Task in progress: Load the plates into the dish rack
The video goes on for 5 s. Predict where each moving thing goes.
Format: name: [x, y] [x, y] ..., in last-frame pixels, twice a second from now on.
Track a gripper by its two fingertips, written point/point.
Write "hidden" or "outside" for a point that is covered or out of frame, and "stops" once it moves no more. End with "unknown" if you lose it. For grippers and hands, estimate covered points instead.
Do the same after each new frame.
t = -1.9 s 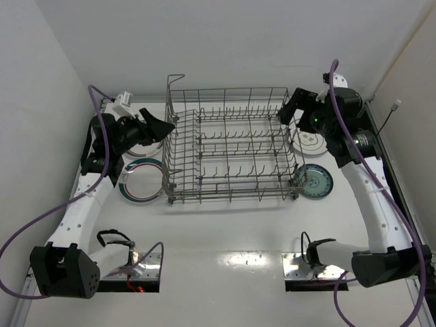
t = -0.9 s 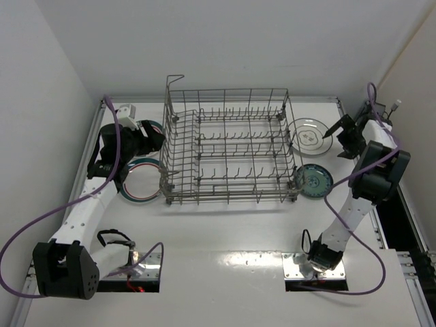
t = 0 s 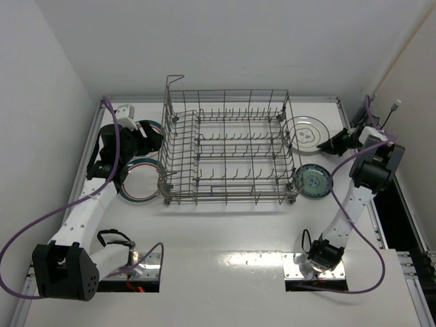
white plate with thin dark rim: [307, 135] [319, 121] [321, 104] [297, 141] [288, 144] [276, 150] stops
small blue patterned plate: [314, 181] [314, 181] [314, 181] [314, 181] [314, 181] [314, 181] [314, 181] [314, 181] [313, 181] [317, 172] [322, 141]
robot's right gripper: [318, 148]/[318, 150] [333, 130]/[334, 132] [337, 111]/[339, 113] [312, 148]/[314, 149] [303, 150]/[306, 150] [286, 153]/[288, 153] [279, 140]/[300, 141] [325, 153]/[345, 172] [315, 183]/[323, 204] [312, 193]/[313, 195] [329, 159]/[329, 161]

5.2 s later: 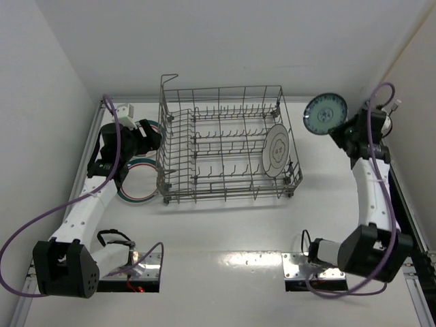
wire dish rack: [225, 146] [225, 146] [225, 146] [225, 146] [225, 146] [212, 147] [192, 146] [182, 144] [190, 139] [203, 133] [213, 130]
white plate with thin dark rim: [276, 151] [276, 151] [276, 151] [276, 151] [276, 151] [262, 153] [240, 156] [228, 155] [236, 149] [250, 140] [260, 135]
small blue patterned plate: [325, 114] [284, 114] [267, 141] [261, 153] [260, 156] [247, 158] [226, 159] [215, 158] [223, 153] [237, 144] [247, 141]
plate with green and red rim: [140, 181] [140, 181] [140, 181] [140, 181] [140, 181] [125, 180] [101, 179] [84, 178] stops
plate with green and red rim: [143, 139] [143, 139] [143, 139] [143, 139] [143, 139] [136, 139] [126, 139] [119, 139] stops
robot's left gripper: [144, 138]/[160, 135] [145, 138]/[160, 136] [145, 138]/[160, 136] [145, 138]/[160, 136] [145, 138]/[160, 136] [134, 143]/[156, 136] [97, 144]/[113, 126] [97, 142]/[113, 124] [102, 137]/[117, 121] [140, 128]/[156, 117] [146, 131]/[165, 119]
robot's right gripper: [331, 131]/[332, 133] [296, 127]/[298, 128] [277, 147]/[280, 147] [270, 156]/[272, 155] [256, 153]/[268, 152] [272, 126]/[291, 126] [260, 147]/[277, 145] [258, 148]/[274, 147] [250, 146]/[264, 148] [262, 149]/[275, 153] [267, 148]/[280, 153]

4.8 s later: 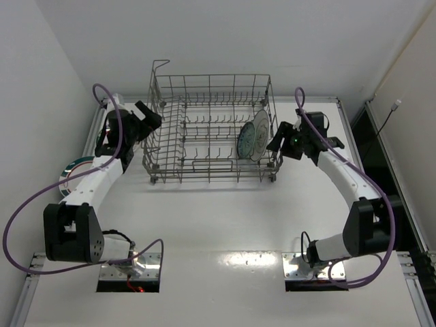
plate with green and red rim: [83, 178] [83, 178] [83, 178] [83, 178] [86, 178] [87, 178] [87, 178] [87, 178] [87, 176] [89, 167] [91, 150]
robot's left gripper: [143, 130]/[162, 117] [153, 130]/[172, 119] [152, 133]/[173, 124] [131, 118]/[156, 109] [87, 175]/[95, 149] [66, 209]/[64, 182] [82, 221]/[83, 196] [84, 212]/[84, 191] [82, 202]/[83, 185] [85, 192]/[85, 189] [81, 168]/[81, 166]

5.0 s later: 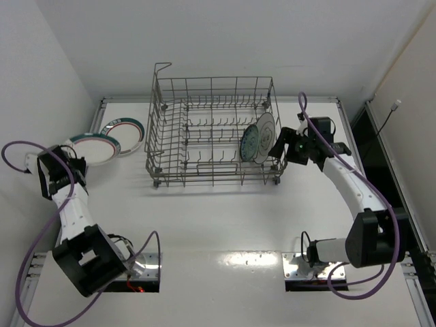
plate with green and red rim: [91, 149] [108, 101] [187, 78] [239, 107] [252, 107] [248, 110] [246, 134] [240, 138] stops
robot's left gripper: [80, 163]/[81, 161] [82, 114]/[82, 112] [156, 87]/[157, 86] [210, 103]/[211, 102] [176, 101]/[192, 91] [102, 142]/[123, 126] [102, 157]/[123, 141] [106, 161]/[126, 145] [113, 160]/[130, 143] [118, 150]/[128, 131] [123, 156]/[129, 138]
robot's right gripper: [269, 154]/[285, 158] [278, 141]/[295, 146] [254, 121]/[262, 124] [252, 116]/[256, 118] [266, 110]/[268, 111] [255, 119]/[259, 119] [252, 131]/[255, 130] [246, 140]/[250, 140] [242, 141]/[257, 140] [241, 152]/[255, 151] [242, 152]/[256, 152]

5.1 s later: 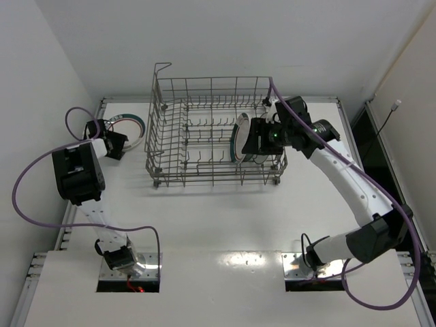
plate with green and red rim: [124, 132] [124, 117] [134, 102] [186, 94] [220, 87] [222, 88] [234, 99] [239, 110] [236, 132] [228, 138] [230, 138]
robot's left gripper: [124, 151]/[127, 140] [126, 138]/[126, 137] [102, 96]/[103, 95] [135, 68]/[135, 66] [192, 96]/[193, 95] [197, 99]/[197, 98] [175, 122]/[192, 109] [141, 142]/[165, 128] [135, 143]/[160, 130] [131, 144]/[156, 129] [118, 140]/[145, 128]
robot's right gripper: [244, 151]/[258, 152] [246, 149]/[260, 151] [239, 140]/[253, 142] [227, 122]/[238, 124] [237, 107]/[247, 110] [240, 108]/[249, 111] [248, 104]/[250, 105] [243, 125]/[246, 125] [242, 133]/[245, 133] [230, 140]/[242, 139] [247, 127]/[272, 127]

